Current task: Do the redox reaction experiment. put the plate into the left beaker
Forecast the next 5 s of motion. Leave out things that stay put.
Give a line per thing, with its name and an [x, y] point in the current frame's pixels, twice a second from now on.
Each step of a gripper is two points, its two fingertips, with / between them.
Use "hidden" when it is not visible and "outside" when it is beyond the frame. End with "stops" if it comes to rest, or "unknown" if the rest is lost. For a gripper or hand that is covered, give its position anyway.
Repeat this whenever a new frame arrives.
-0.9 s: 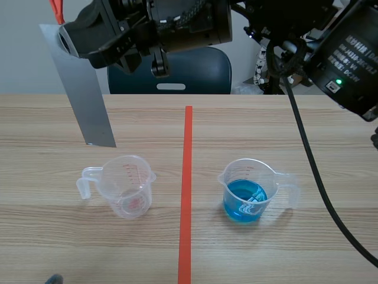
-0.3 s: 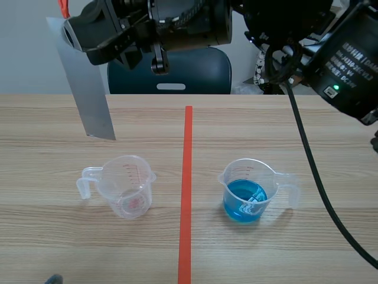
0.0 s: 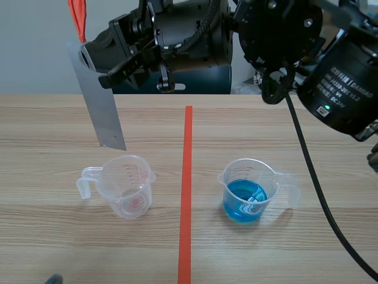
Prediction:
metal plate with red tab: [97, 95] [105, 110] [110, 131] [115, 151] [115, 159] [116, 167] [116, 177] [115, 187] stops
robot's right gripper: [93, 53]/[94, 52] [102, 72]/[103, 71] [109, 103]/[110, 102] [108, 122]/[108, 122] [113, 142]/[113, 141] [118, 144]/[119, 143] [111, 150]/[112, 150] [99, 165]/[131, 124] stops

